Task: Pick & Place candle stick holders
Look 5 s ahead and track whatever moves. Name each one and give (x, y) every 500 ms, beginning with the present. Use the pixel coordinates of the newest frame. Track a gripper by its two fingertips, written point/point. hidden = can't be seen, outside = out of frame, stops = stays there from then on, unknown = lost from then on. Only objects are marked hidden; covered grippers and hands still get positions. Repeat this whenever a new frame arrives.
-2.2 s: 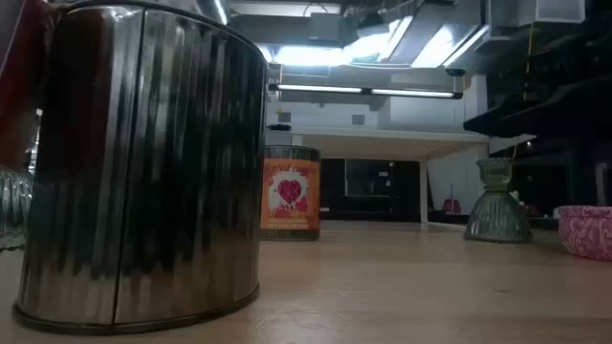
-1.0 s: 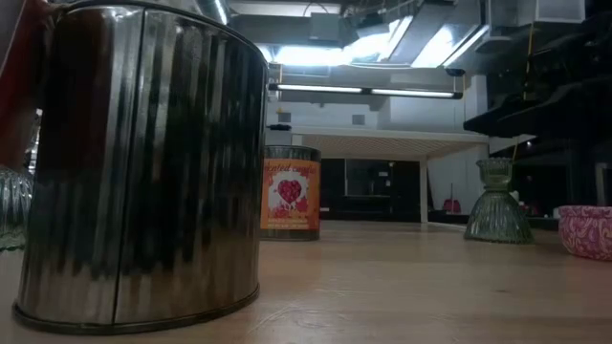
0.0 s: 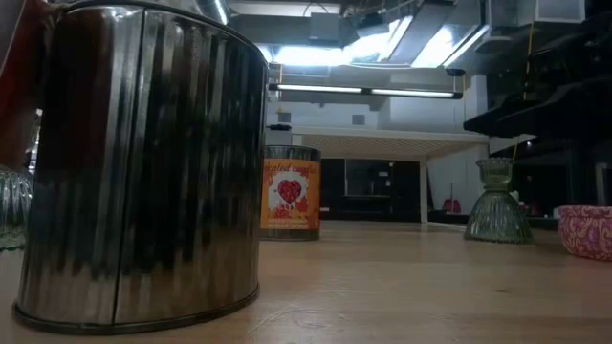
green ribbed glass candlestick holder: (497, 204) (497, 204) (497, 204) (497, 204) (497, 204) (497, 204) (497, 204) (503, 178) (509, 152) (514, 126) (470, 49)
right gripper: (464, 124)/(467, 128) (479, 97)/(483, 99) (481, 108)/(496, 106) (484, 119)/(508, 113) (486, 131)/(521, 119) (491, 148)/(526, 142) (496, 164)/(532, 164) (499, 138)/(526, 139) (501, 111)/(520, 113) (504, 84)/(514, 88) (475, 13)/(482, 14)

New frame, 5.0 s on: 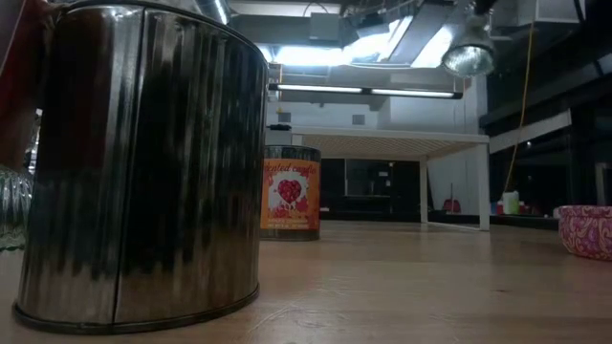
green ribbed glass candlestick holder: (470, 49) (442, 72) (424, 110) (420, 116) (416, 121) (413, 126) stops
right gripper: (475, 13)/(482, 14) (446, 43)/(451, 44) (422, 88)/(427, 90) (418, 96)/(423, 98) (414, 105)/(419, 107) (411, 112)/(416, 114) (411, 112)/(416, 114) (411, 112)/(416, 114) (411, 107)/(416, 109) (402, 87)/(407, 89) (377, 51)/(382, 53)

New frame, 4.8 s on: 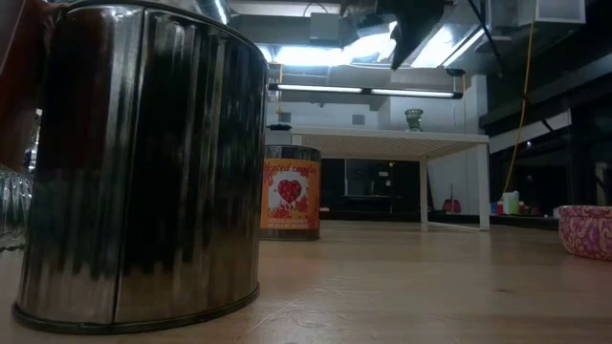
clear ribbed glass candlestick holder: (10, 193) (10, 193) (10, 193) (10, 193) (10, 193) (10, 192) (13, 189) hidden hidden hidden (254, 92)
right gripper: (390, 67)/(395, 70) (357, 27)/(362, 29) outside outside (323, 22)/(344, 29) (292, 16)/(326, 31) outside outside outside (311, 67)/(317, 70) (340, 34)/(346, 36)

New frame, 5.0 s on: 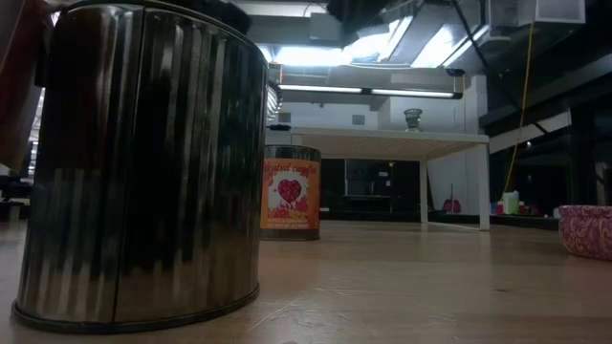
clear ribbed glass candlestick holder: (254, 92) (312, 113) (328, 142) (314, 176) (310, 194) (312, 195) (312, 195) (312, 195) (312, 195) (331, 197) (360, 189)
left gripper: (228, 59)/(239, 61) (285, 77)/(295, 75) (305, 100)/(315, 97) (299, 125)/(312, 122) (295, 130)/(310, 130) (229, 65)/(247, 69) outside outside outside outside outside
right gripper: (340, 34)/(346, 36) outside outside outside outside (414, 16)/(424, 22) (347, 53)/(353, 58) (315, 79)/(322, 85) (307, 124)/(324, 128) (328, 146)/(342, 153) (356, 147)/(367, 155)

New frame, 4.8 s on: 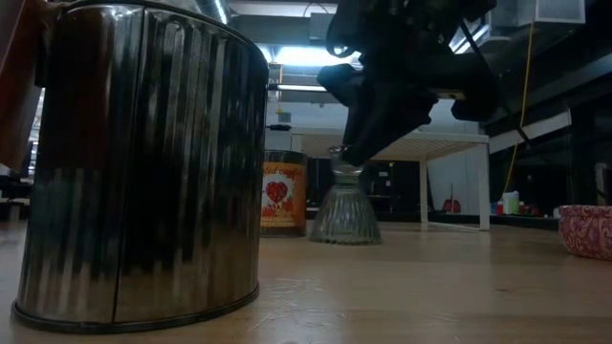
clear ribbed glass candlestick holder: (346, 198) (382, 177) (410, 89) (423, 51) (430, 68) (437, 85) (431, 98) (431, 116) stops
right gripper: (344, 155)/(355, 164) (374, 136)/(386, 140) (405, 44)/(415, 49) (430, 12)/(437, 14) (436, 37)/(442, 39) (440, 59)/(446, 61) (433, 74)/(439, 75) (428, 97)/(433, 98) (426, 105)/(430, 107) (424, 101)/(429, 103) (420, 90)/(426, 92)

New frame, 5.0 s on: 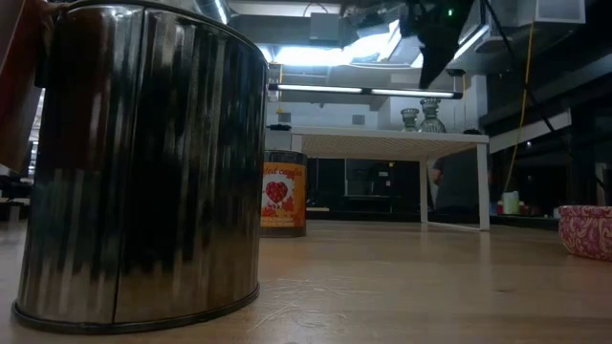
right gripper: (420, 87)/(425, 89) (383, 52)/(388, 54) (356, 27)/(361, 29) outside outside (337, 14)/(344, 16) (340, 23)/(347, 25) (316, 35)/(321, 38) (295, 45)/(299, 49) (298, 50)/(303, 55) (296, 42)/(301, 48)

